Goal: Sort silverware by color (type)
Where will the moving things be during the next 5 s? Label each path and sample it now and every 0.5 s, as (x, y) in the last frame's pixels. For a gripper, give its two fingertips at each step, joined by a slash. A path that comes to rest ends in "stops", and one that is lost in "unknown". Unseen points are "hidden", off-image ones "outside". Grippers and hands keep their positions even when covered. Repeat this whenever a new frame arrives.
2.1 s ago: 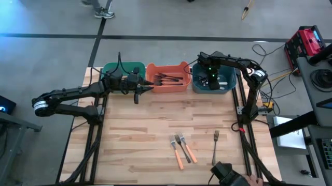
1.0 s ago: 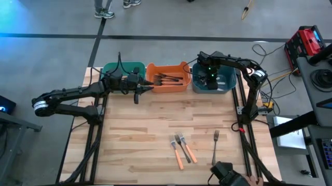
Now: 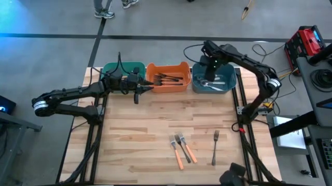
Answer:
robot's right gripper: (208, 72)/(209, 69) (197, 76)/(198, 74) (190, 86)/(192, 84) (187, 98)/(189, 96) (187, 116)/(190, 114) (191, 126)/(194, 124) (205, 139)/(209, 137) (214, 146)/(219, 144) (214, 147)/(220, 145) (215, 147)/(221, 146) (216, 145)/(219, 145)

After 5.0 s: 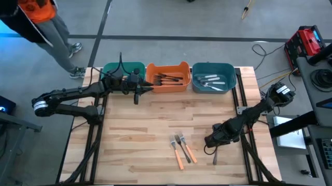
dark metal fork: (216, 147) (219, 147) (212, 143) (191, 116) (174, 87) (165, 68) (158, 56) (158, 60) (165, 68) (167, 69) (169, 71)
robot's left gripper: (154, 85)/(154, 88) (154, 85)/(154, 88) (154, 85)/(154, 88) (154, 85)/(154, 87) (153, 85)/(153, 88) (145, 74)/(146, 77) (138, 63)/(139, 65) (131, 51)/(133, 53) (129, 49)/(131, 51) (139, 56)/(140, 58) (140, 57)/(141, 59)
robot's right gripper: (216, 145)/(219, 145) (217, 143)/(217, 143) (210, 141)/(210, 141) (187, 120)/(187, 120) (173, 85)/(173, 85) (162, 63)/(162, 63) (157, 55)/(157, 55) (157, 59)/(157, 59) (165, 67)/(165, 67) (166, 70)/(166, 70) (167, 70)/(167, 70)

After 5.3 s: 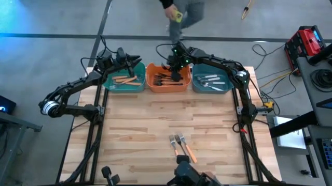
dark metal fork: (170, 72) (171, 72) (169, 75) (168, 77) stops
robot's left gripper: (140, 57)/(141, 59) (138, 54)/(140, 56) (138, 54)/(139, 56) (138, 55)/(139, 57) (132, 51)/(133, 53) (127, 47)/(128, 48) (133, 50)/(135, 51) (144, 57)/(146, 59) (144, 57)/(145, 58) (144, 50)/(145, 51) (144, 52)/(145, 53)
robot's right gripper: (169, 70)/(169, 70) (171, 72)/(171, 72) (170, 74)/(170, 73) (170, 74)/(170, 74) (169, 75)/(170, 75) (169, 75)/(169, 75) (169, 75)/(169, 75) (170, 75)/(170, 75) (170, 75)/(170, 74) (168, 72)/(168, 71) (158, 52)/(159, 51)

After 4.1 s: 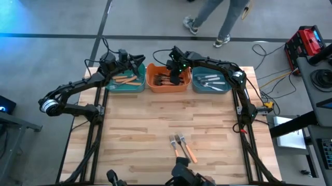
robot's left gripper: (144, 56)/(145, 57) (144, 50)/(145, 52) (144, 53)/(146, 54) (147, 60)/(148, 62) (154, 73)/(154, 75) (156, 107)/(155, 110) (157, 111)/(156, 114) (160, 107)/(159, 110) (159, 106)/(159, 109) (153, 108)/(152, 111) (149, 108)/(148, 111)
robot's right gripper: (169, 75)/(170, 74) (166, 67)/(166, 66) (158, 50)/(159, 49) (165, 49)/(166, 48) (168, 59)/(168, 58) (181, 71)/(181, 71) (178, 90)/(178, 90) (180, 112)/(180, 112) (181, 134)/(181, 134) (188, 149)/(188, 149) (186, 144)/(188, 142)

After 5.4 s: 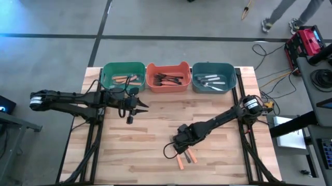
orange-handled fork: (188, 148) (188, 148) (190, 146) (183, 117) (168, 107) (159, 99) (159, 93) (160, 90) (160, 89) (141, 80) (130, 76)
robot's left gripper: (148, 108)/(148, 111) (149, 107)/(149, 110) (149, 107)/(149, 110) (150, 108)/(149, 111) (149, 107)/(148, 110) (155, 96)/(155, 101) (159, 87)/(162, 95) (162, 87)/(162, 88) (161, 87)/(161, 87) (146, 75)/(146, 75) (126, 61)/(126, 61)
robot's right gripper: (184, 146)/(189, 142) (185, 148)/(189, 144) (188, 142)/(189, 142) (180, 117)/(180, 117) (161, 103)/(161, 102) (157, 99)/(157, 99) (158, 93)/(158, 92) (159, 91)/(160, 90) (159, 92)/(161, 88) (159, 91)/(162, 86) (159, 90)/(162, 86)

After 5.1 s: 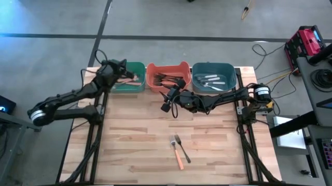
orange-handled fork: (128, 75) (126, 84) stops
robot's left gripper: (126, 60)/(126, 60) (128, 61)/(128, 61) (130, 66)/(130, 66) (127, 79)/(127, 79) (125, 84)/(125, 84) (130, 77)/(130, 77) (148, 86)/(148, 86) (152, 107)/(152, 107) (153, 119)/(153, 119) (160, 126)/(160, 126) (162, 125)/(162, 125)
robot's right gripper: (159, 90)/(162, 86) (160, 91)/(163, 86) (160, 91)/(163, 86) (161, 91)/(164, 87) (162, 92)/(165, 87) (162, 97)/(165, 93) (166, 118)/(167, 113) (170, 136)/(172, 131) (181, 152)/(184, 149) (182, 149)/(185, 145) (179, 145)/(183, 141)

